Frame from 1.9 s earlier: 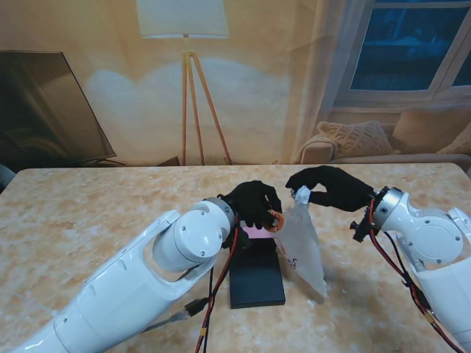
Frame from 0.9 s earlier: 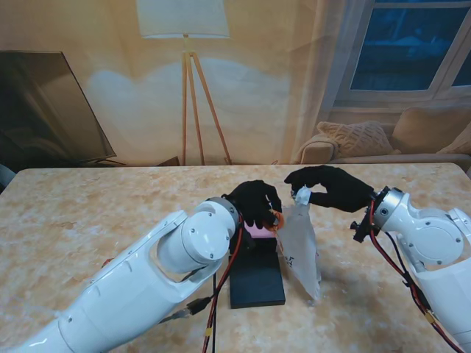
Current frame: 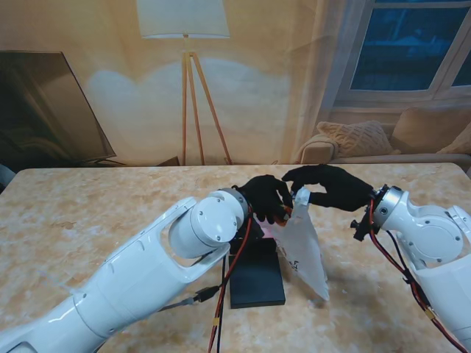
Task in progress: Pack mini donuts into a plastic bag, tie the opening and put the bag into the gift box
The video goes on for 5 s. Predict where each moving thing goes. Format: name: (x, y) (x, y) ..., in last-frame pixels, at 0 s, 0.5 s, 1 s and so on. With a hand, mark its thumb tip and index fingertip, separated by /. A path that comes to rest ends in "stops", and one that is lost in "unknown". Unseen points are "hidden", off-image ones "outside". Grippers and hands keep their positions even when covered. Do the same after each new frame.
white plastic bag: (301, 244) (304, 243) (306, 243) (305, 243) (300, 241) (299, 241) (306, 240) (298, 237) (294, 237) stops
mini donut with red topping: (283, 215) (283, 221) (283, 226) (280, 227) (277, 224) (280, 222) hidden hidden hidden hidden hidden
left black-gloved robot hand: (286, 217)/(291, 207) (284, 223)/(291, 212) (283, 227)/(291, 215) (283, 226)/(289, 216) (280, 221)/(287, 214) (286, 212)/(288, 206) (284, 210)/(286, 203) (269, 203)/(264, 195) (269, 217)/(265, 196) (269, 226)/(273, 209) (268, 224)/(267, 209)
right black-gloved robot hand: (304, 197)/(294, 193) (305, 192)/(295, 187) (305, 192)/(295, 188) (304, 193)/(294, 189) (305, 193)/(294, 189) (305, 193)/(296, 189) (305, 193)/(296, 190) (306, 191)/(296, 188) (306, 190)/(296, 188) (306, 190)/(296, 188) (314, 187)/(304, 183)

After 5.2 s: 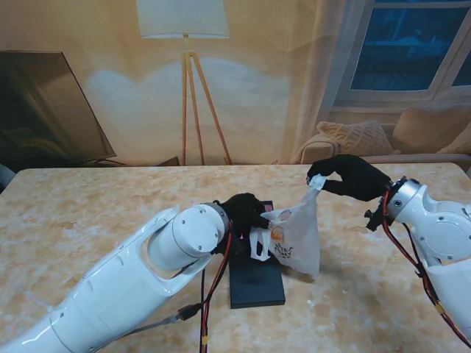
white plastic bag: (294, 235) (301, 238) (305, 244) (305, 244) (305, 243) (305, 241) (305, 240) (305, 238) (303, 240) (301, 239) (299, 238)
left black-gloved robot hand: (269, 225)/(263, 210) (275, 222)/(263, 231) (260, 217)/(253, 211) (258, 254)/(276, 246) (270, 260)/(294, 251) (273, 255)/(293, 247) (276, 250)/(291, 243) (278, 245)/(290, 239) (274, 239)/(281, 230) (270, 234)/(275, 224) (266, 228)/(270, 219)

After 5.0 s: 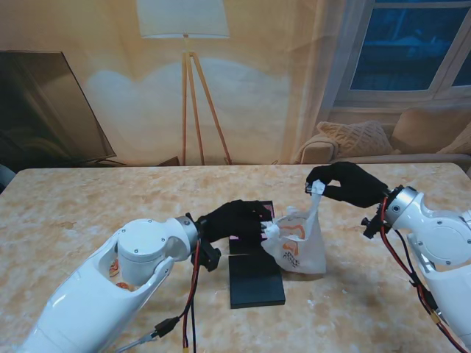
left black-gloved robot hand: (266, 229)/(270, 219) (261, 214)/(267, 226) (256, 217)/(267, 231) (250, 232)/(260, 235) (246, 282)/(253, 289) (257, 281)/(266, 265) (257, 267)/(269, 243) (254, 250)/(267, 224) (260, 242)/(272, 219) (258, 235)/(267, 219) (240, 233)/(245, 222)

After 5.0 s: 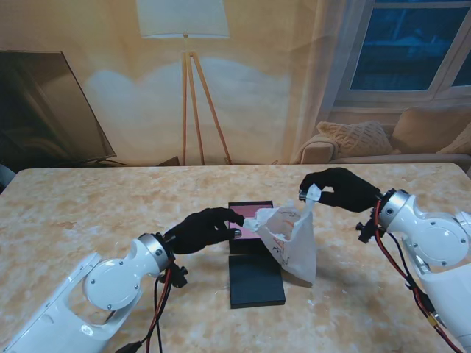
mini donut with red topping: hidden hidden (111, 267) (111, 267) (111, 267) (108, 269) (108, 272) (142, 253) (192, 244) (244, 238) (260, 232)
left black-gloved robot hand: (239, 233)/(244, 222) (207, 236)/(211, 228) (159, 246)/(170, 236) (122, 256)/(140, 244) (107, 266)/(127, 253) (103, 273)/(118, 261) (104, 275)/(115, 264) (139, 258)/(148, 247) (190, 248)/(198, 236) (243, 243)/(250, 230) (259, 237)/(265, 224)

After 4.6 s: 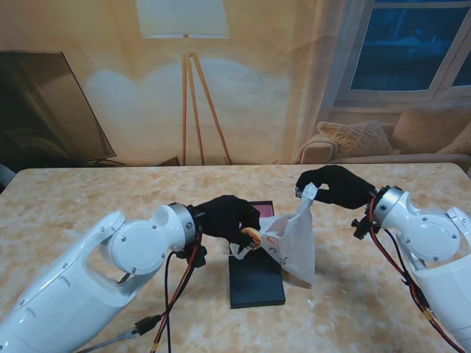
white plastic bag: (286, 239) (287, 239) (288, 240) (289, 239) (290, 238) (292, 237) (295, 238) (295, 238) (301, 240) (304, 236) (300, 230)
mini donut with red topping: (251, 238) (262, 231) (274, 224) (280, 219) (282, 215) (284, 213) (288, 211) (288, 213) (289, 219) (292, 218) hidden
left black-gloved robot hand: (250, 242)/(258, 229) (262, 236)/(267, 222) (273, 229)/(277, 216) (281, 225)/(282, 211) (283, 222)/(284, 207) (285, 219)/(286, 204) (288, 217)/(289, 201) (288, 219)/(290, 204) (289, 225)/(292, 213) (290, 222)/(290, 211) (283, 217)/(284, 205)
right black-gloved robot hand: (309, 193)/(298, 192) (311, 193)/(300, 191) (312, 193)/(302, 191) (312, 193)/(302, 190) (312, 193)/(302, 190) (311, 194)/(301, 190) (309, 194)/(300, 190) (309, 193)/(300, 189) (311, 187)/(302, 183) stops

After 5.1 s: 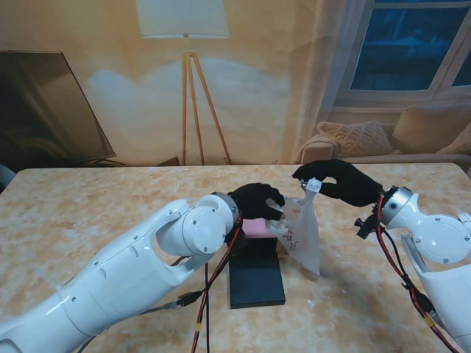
mini donut with red topping: hidden hidden (119, 293) (119, 293) (119, 293) (118, 294) (114, 299) (110, 305) (109, 309) (118, 301) (150, 264)
left black-gloved robot hand: (282, 216)/(283, 204) (268, 205)/(266, 195) (191, 231)/(197, 221) (147, 259)/(157, 249) (119, 274)/(134, 263) (112, 287)/(131, 273) (110, 294)/(125, 282) (108, 301)/(119, 291) (106, 308)/(116, 298) (116, 300)/(126, 290) (149, 264)/(156, 254)

